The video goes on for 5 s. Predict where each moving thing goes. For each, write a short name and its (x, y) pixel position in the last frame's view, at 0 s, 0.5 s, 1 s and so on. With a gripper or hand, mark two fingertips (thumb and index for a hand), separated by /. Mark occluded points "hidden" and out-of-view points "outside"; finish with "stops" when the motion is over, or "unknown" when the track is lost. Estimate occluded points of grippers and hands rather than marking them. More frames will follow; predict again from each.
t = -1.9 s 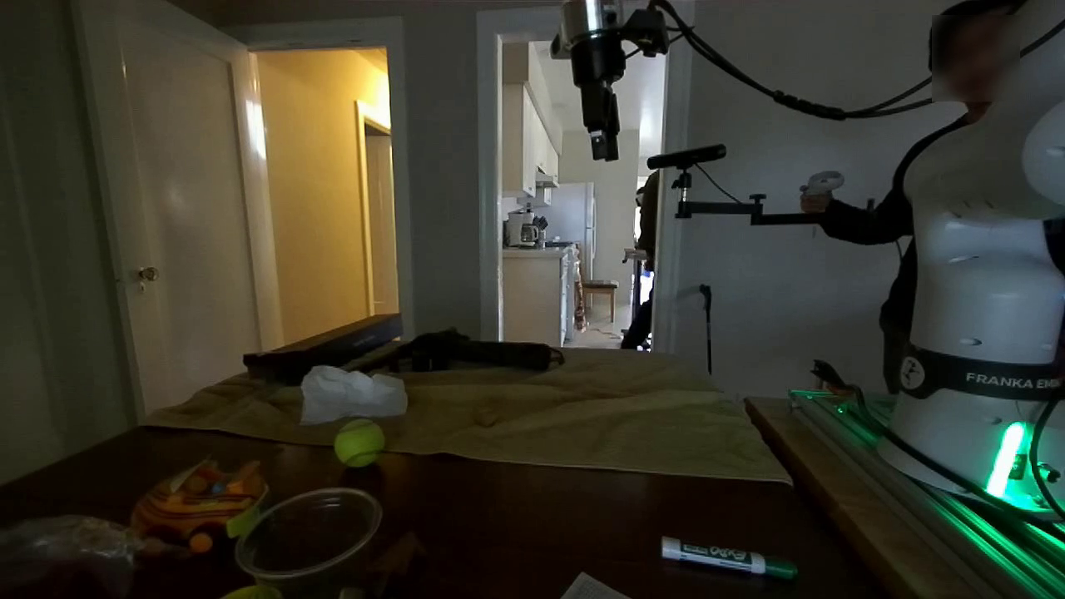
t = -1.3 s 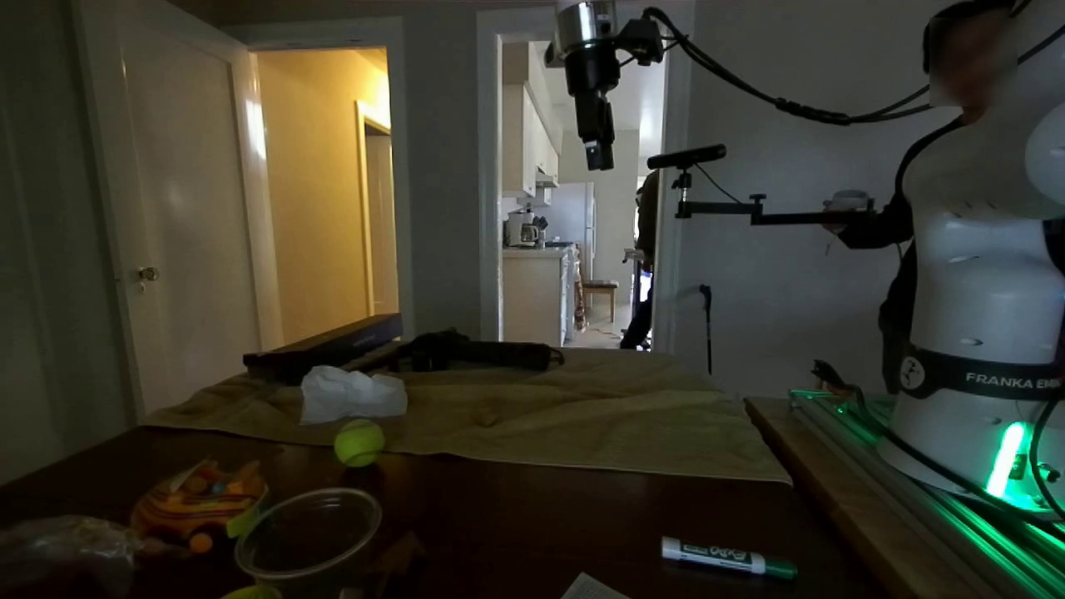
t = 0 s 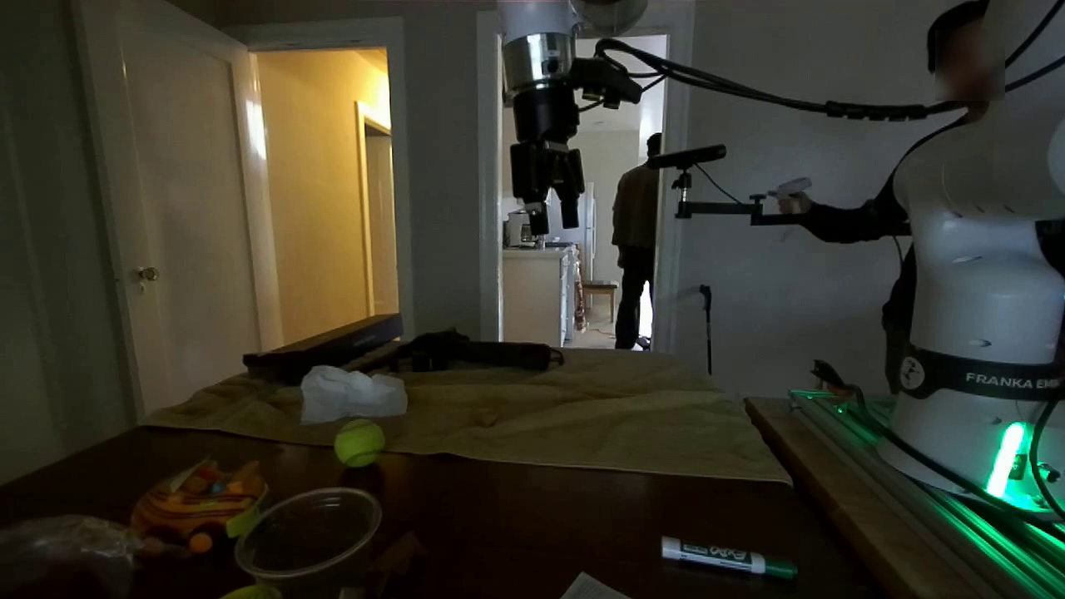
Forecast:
operator's hand: (787, 191)/(777, 198) (812, 198)/(801, 204) (851, 201)/(841, 207) (856, 199)/(844, 205) (802, 156)/(790, 162) (812, 158)/(800, 165) (822, 163)/(810, 170) outside outside outside outside
gripper: (572, 227)/(543, 235) (571, 232)/(544, 242) (580, 261)/(554, 285) (602, 290)/(573, 326) (612, 302)/(583, 341) (630, 329)/(612, 379) (715, 390)/(725, 463) (742, 430)/(752, 505) (719, 473)/(723, 544) (697, 488)/(701, 555) (682, 509)/(685, 558)

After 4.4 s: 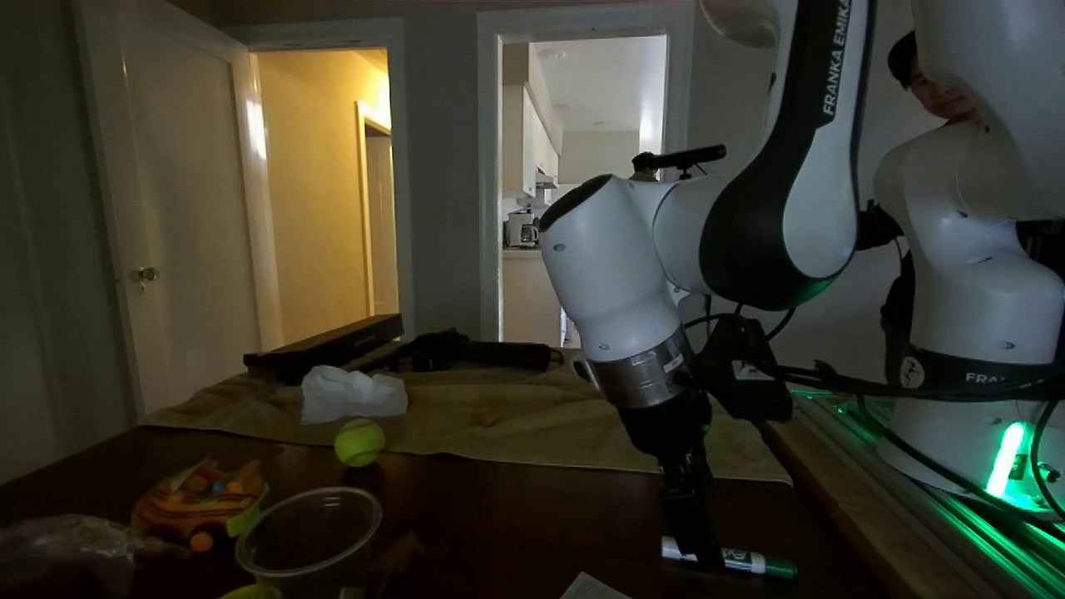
white marker with green cap: (727, 557) (727, 557) (727, 556) (723, 546) (716, 508) (694, 448) (668, 398) (612, 412) (534, 360) (490, 330) (495, 340)
operator's hand: outside outside outside outside outside outside (775, 185)/(763, 192) (747, 175)/(735, 182) (748, 157)/(736, 164) (778, 163)/(766, 169) (842, 180)/(830, 187)
gripper: (701, 485)/(704, 553) (685, 504)/(688, 560) (674, 524)/(675, 544) (673, 527)/(675, 541) (667, 478)/(668, 492) (654, 384)/(653, 397) (628, 382)/(626, 396) (572, 388)/(569, 399) (500, 336)/(495, 345) (457, 303)/(451, 311) (462, 310)/(456, 318)

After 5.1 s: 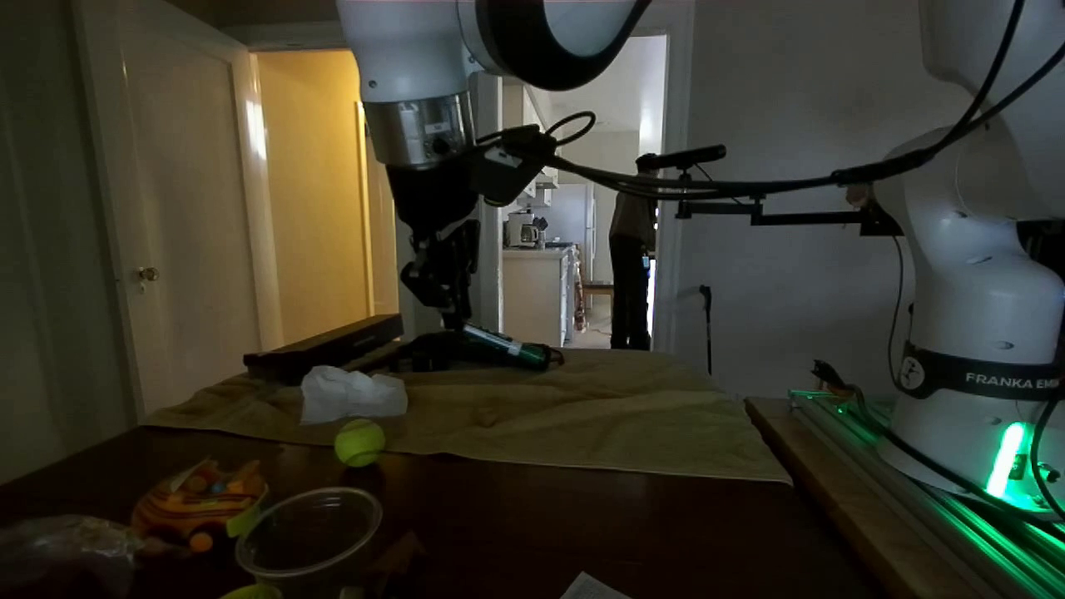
white marker with green cap: (496, 343) (460, 318) (367, 337) (269, 361) (221, 362) (226, 356) (244, 353) (265, 347) (276, 347) (271, 347) (261, 345)
gripper: (463, 313)/(457, 322) (430, 290)/(423, 300) (341, 306)/(332, 316) (233, 322)/(219, 334) (179, 320)/(161, 335) (186, 300)/(168, 316) (207, 316)/(191, 333) (218, 303)/(202, 323) (235, 300)/(220, 319) (214, 303)/(197, 323) (226, 286)/(211, 304)

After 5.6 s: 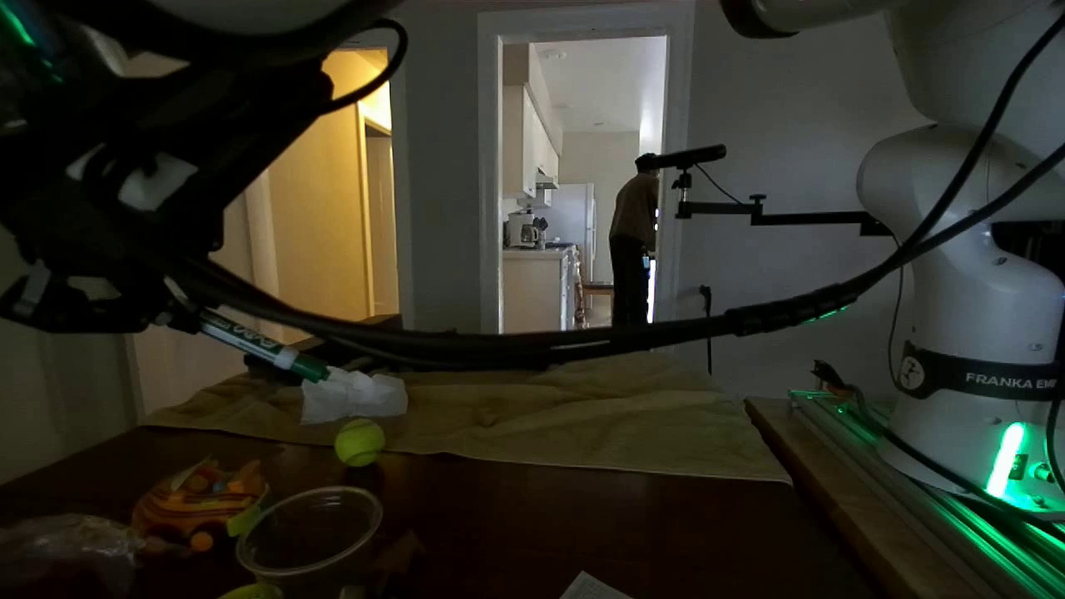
white marker with green cap: (250, 343) (228, 351) (255, 339) (271, 321) (290, 289) (238, 279) (171, 299) hidden hidden hidden hidden
gripper: (214, 296)/(198, 314) (185, 302)/(167, 320) (226, 283)/(207, 305) (222, 275)/(205, 300) (252, 238)/(238, 260) (205, 221)/(189, 244) (59, 234)/(35, 259) (95, 233)/(73, 258) (89, 290)/(65, 315) (110, 390)/(86, 417) (113, 457)/(88, 488)

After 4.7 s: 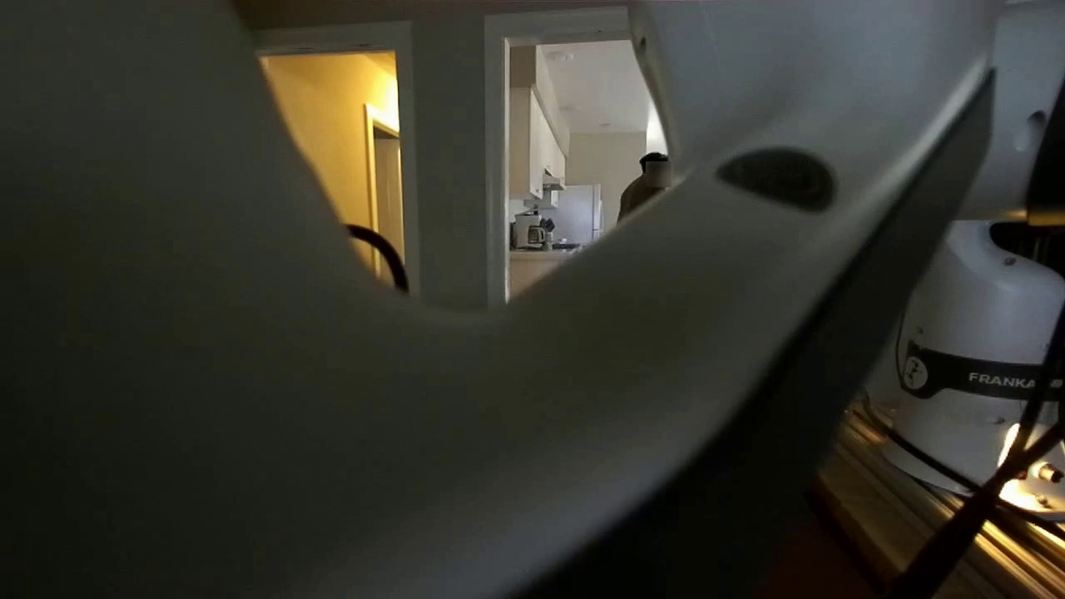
gripper: (107, 415)/(83, 444) (129, 465)/(105, 496) (188, 442)/(168, 470) (244, 426)/(227, 452) (247, 411)/(231, 435) (228, 396)/(181, 458) (201, 326)/(97, 444) (190, 285)/(70, 392) (195, 307)/(50, 403) (198, 280)/(55, 368) (251, 252)/(133, 313)

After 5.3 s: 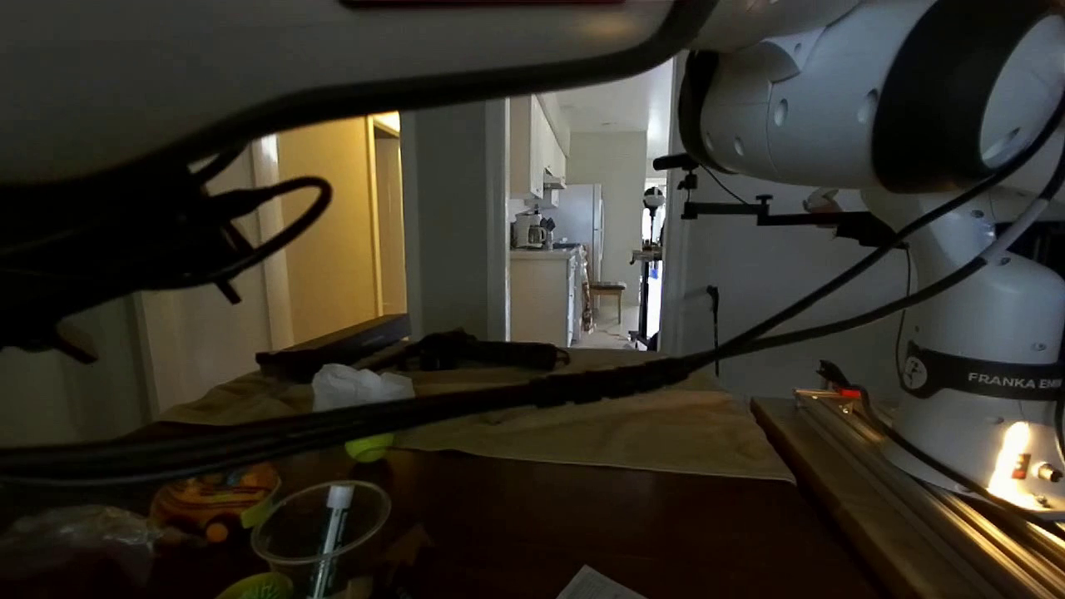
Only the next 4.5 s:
gripper: (220, 289)/(87, 338) (155, 311)/outside (136, 324)/outside (160, 362)/(5, 392) (165, 363)/(14, 390) (184, 358)/(44, 386) (232, 357)/(117, 382) (307, 368)/(218, 389) (279, 376)/(188, 391) (226, 382)/(124, 401)

